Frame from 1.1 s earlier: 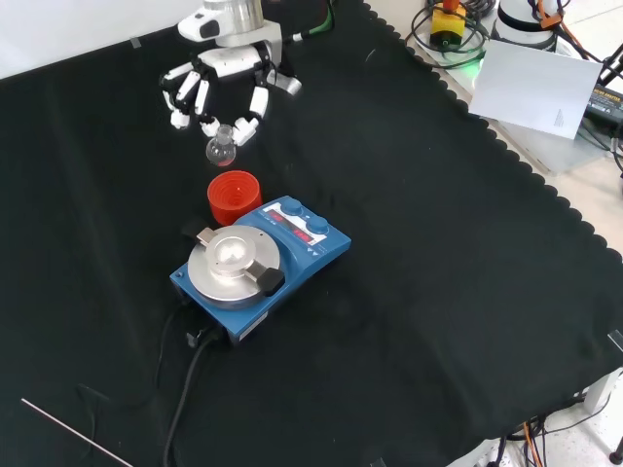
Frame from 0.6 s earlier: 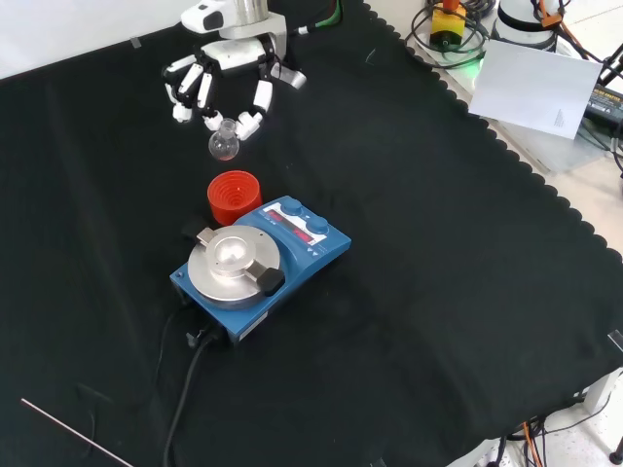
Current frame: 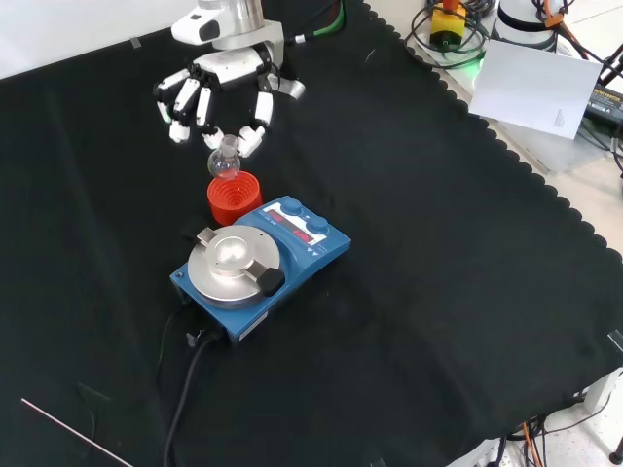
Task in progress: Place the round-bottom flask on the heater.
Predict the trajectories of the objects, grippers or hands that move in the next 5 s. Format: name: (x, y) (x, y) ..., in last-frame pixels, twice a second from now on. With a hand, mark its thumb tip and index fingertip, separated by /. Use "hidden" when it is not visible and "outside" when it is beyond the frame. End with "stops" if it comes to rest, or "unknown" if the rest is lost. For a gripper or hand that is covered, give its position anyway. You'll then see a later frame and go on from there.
clear glass round-bottom flask: (225, 159) (231, 186) (236, 210) (238, 220) (238, 233) (237, 241) (235, 242) (230, 244) stops
white five-fingered robot hand: (242, 150)/(217, 144) (249, 175)/(222, 171) (254, 197)/(227, 196) (255, 207)/(229, 207) (255, 219)/(228, 219) (254, 227)/(227, 228) (251, 229)/(224, 230) (244, 230)/(216, 232) (237, 230)/(196, 236) (240, 223)/(180, 232) (247, 206)/(182, 214)

